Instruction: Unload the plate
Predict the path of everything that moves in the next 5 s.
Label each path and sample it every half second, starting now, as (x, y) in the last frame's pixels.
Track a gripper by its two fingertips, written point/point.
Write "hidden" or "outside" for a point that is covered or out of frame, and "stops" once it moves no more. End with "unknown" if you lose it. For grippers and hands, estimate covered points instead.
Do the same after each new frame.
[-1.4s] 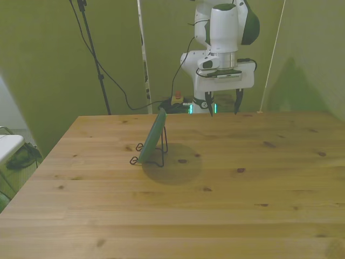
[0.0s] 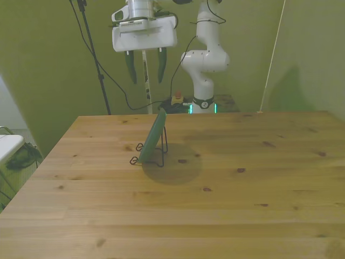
green plate: (153, 135) (153, 135) (153, 135) (153, 135) (153, 135) (153, 135) (148, 135) (143, 123) (157, 112) (163, 142) (154, 197)
black wire plate stand: (152, 150) (152, 150) (152, 150) (152, 150) (152, 150) (152, 150) (148, 149) (145, 148) stops
gripper: (136, 82)/(158, 81) (126, 88)/(149, 81) (141, 107)/(164, 97) (150, 116)/(172, 106) (152, 119)/(174, 108) (155, 118)/(168, 112) (157, 116)/(162, 114) (157, 103)/(157, 103) (174, 64)/(174, 64) (199, 126)/(200, 126) (181, 196)/(181, 196)

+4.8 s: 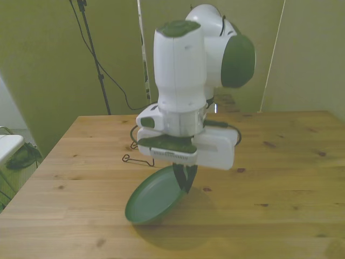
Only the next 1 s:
green plate: (156, 195) (151, 200) (147, 206)
gripper: (189, 182)/(189, 182) (176, 199)/(176, 199) (174, 199)/(181, 201)

